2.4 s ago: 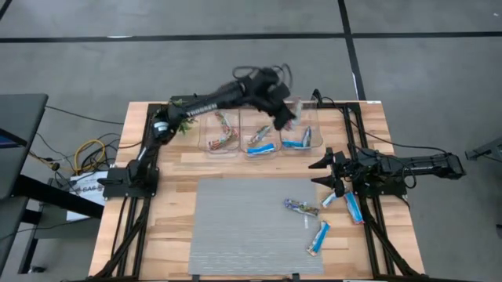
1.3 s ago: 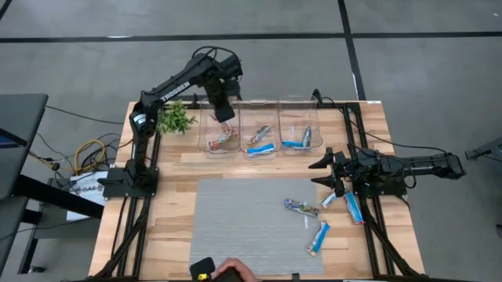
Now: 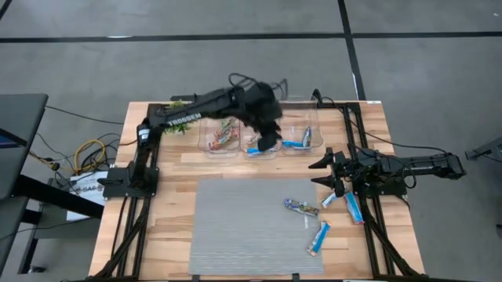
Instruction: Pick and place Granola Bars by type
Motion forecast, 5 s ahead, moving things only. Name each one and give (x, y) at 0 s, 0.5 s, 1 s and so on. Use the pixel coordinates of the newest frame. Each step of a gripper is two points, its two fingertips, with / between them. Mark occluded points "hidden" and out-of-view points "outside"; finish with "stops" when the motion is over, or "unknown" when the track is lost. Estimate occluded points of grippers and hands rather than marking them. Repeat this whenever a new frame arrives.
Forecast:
robot's left gripper: (279, 131)/(281, 138) (301, 195)/(298, 204) (303, 213)/(301, 223) (245, 196)/(245, 203) (210, 182)/(210, 189) (204, 167)/(203, 174) (199, 164)/(198, 172) stops
robot's right gripper: (311, 180)/(308, 168) (311, 180)/(308, 168) (311, 180)/(308, 168) (311, 180)/(308, 168) (311, 180)/(308, 168) (311, 180)/(308, 168) (311, 180)/(308, 168) (311, 180)/(308, 168) (311, 180)/(308, 168) (312, 180)/(309, 169) (307, 188)/(307, 181)

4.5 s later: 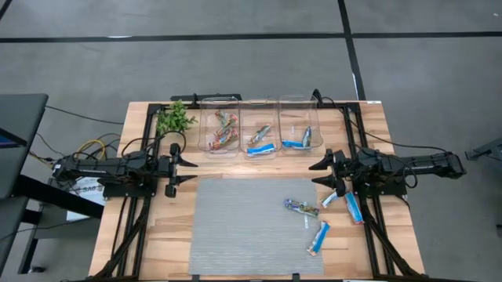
purple granola bar: (301, 208) (301, 208) (301, 208) (299, 206) (296, 203) (280, 193) (270, 154) (276, 129) (293, 109) (300, 105) (294, 121)
robot's right gripper: (312, 180)/(309, 169) (307, 188)/(307, 181) (298, 210)/(299, 197) (299, 212)/(300, 199) (298, 208)/(298, 202) (276, 194)/(277, 193) (270, 146)/(270, 144) (271, 120)/(271, 119) (298, 96)/(300, 95) (301, 113)/(302, 113) (296, 127)/(301, 124)

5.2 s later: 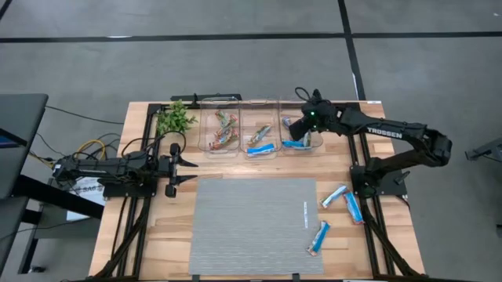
blue and orange granola bar: (318, 238) (318, 238) (318, 238) (318, 238) (318, 238) (318, 238) (319, 237) (316, 235) (288, 216) (270, 188) (268, 143)
robot's right gripper: (294, 124)/(301, 120) (281, 114)/(288, 108) (279, 159)/(278, 148) (314, 240)/(306, 229) (329, 248)/(321, 236) (325, 240)/(316, 230) (320, 234)/(314, 227) (315, 234)/(313, 231) (283, 225)/(282, 221) (270, 198)/(269, 194) (264, 143)/(265, 140)

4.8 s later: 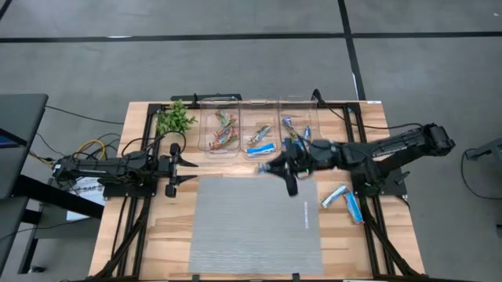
blue and orange granola bar: (264, 168) (274, 105) (263, 110) (260, 125) (260, 134) stops
robot's right gripper: (263, 169)/(263, 166) (274, 110)/(276, 108) (266, 114)/(268, 112) (263, 125)/(265, 122) (261, 128)/(267, 119) (251, 133)/(254, 121) (264, 184)/(262, 170) (301, 241)/(291, 227) (325, 224)/(320, 209) (328, 207)/(323, 194) (334, 204)/(330, 192)

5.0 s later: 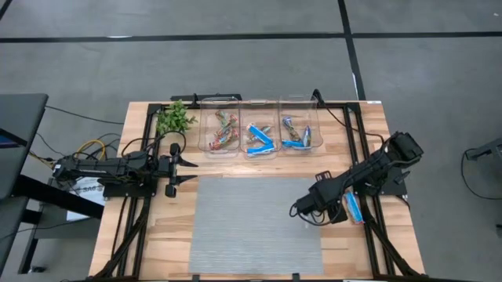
silver and orange granola bar: hidden hidden hidden hidden hidden (267, 161) (259, 107) (260, 103) (260, 115) (259, 124) (258, 124)
robot's right gripper: (334, 204)/(330, 192) (332, 204)/(330, 193) (330, 202)/(329, 199) (302, 207)/(302, 205) (284, 186)/(283, 184) (263, 158)/(263, 156) (255, 105)/(256, 104) (255, 101)/(257, 99) (264, 118)/(265, 117) (261, 123)/(267, 117) (258, 145)/(261, 138)

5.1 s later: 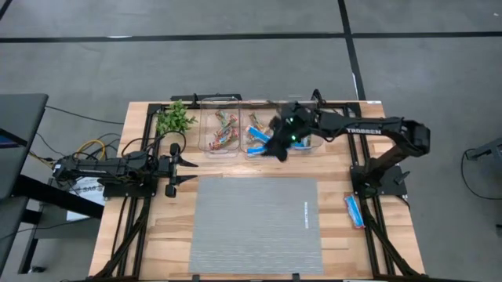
blue and red granola bar: (355, 211) (355, 211) (355, 211) (355, 211) (355, 211) (353, 213) (331, 218) (296, 224) (271, 210) (242, 185) (215, 132)
robot's right gripper: (261, 155)/(263, 148) (305, 212)/(306, 203) (329, 217)/(336, 206) (342, 212)/(353, 205) (349, 211)/(360, 205) (348, 212)/(357, 207) (341, 214)/(343, 212) (292, 224)/(292, 222) (269, 210)/(268, 208) (240, 186)/(240, 184) (212, 132)/(213, 130)

